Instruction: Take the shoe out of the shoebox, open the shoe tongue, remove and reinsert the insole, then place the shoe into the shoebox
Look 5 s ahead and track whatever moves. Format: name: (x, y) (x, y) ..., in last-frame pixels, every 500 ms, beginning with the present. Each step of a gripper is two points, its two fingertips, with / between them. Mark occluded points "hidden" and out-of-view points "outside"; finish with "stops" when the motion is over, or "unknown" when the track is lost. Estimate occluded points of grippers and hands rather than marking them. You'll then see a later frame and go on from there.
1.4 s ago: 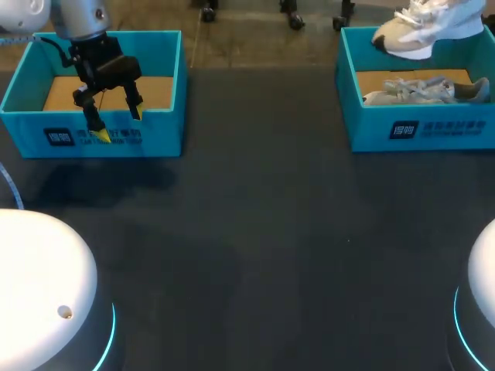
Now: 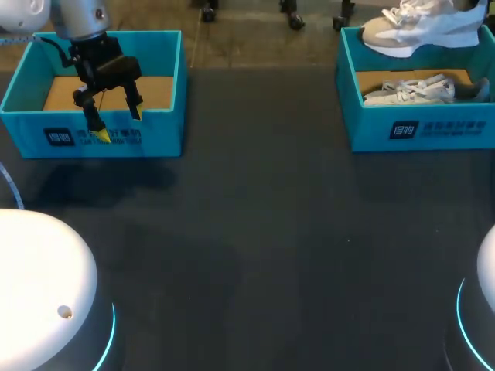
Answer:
white lace-up sneaker: (425, 24) (424, 35) (423, 36) (426, 43) (426, 49) (428, 52) (423, 54) (421, 59) (420, 63) (420, 66) (419, 69)
robot's right gripper: (482, 14)/(487, 12) (478, 27)/(483, 25) (480, 28)/(485, 26) (481, 36)/(486, 35) (482, 45)/(487, 44) (485, 47)/(490, 46) (477, 52)/(481, 51) (478, 57)/(483, 56) (475, 62)/(480, 61) (473, 66)/(478, 65) (472, 76)/(476, 75)

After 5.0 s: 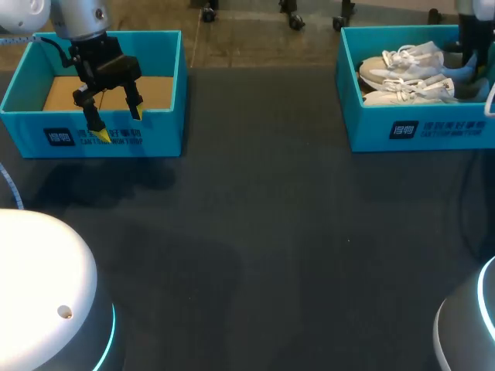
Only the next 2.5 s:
robot's left gripper: (135, 121)/(108, 141) (135, 121)/(108, 141) (135, 121)/(108, 141) (135, 121)/(108, 141) (135, 121)/(109, 141) (106, 97)/(93, 116)
robot's right gripper: (472, 76)/(476, 75) (462, 80)/(476, 78) (451, 64)/(485, 59) (445, 59)/(479, 54) (432, 70)/(466, 64) (420, 82)/(455, 76)

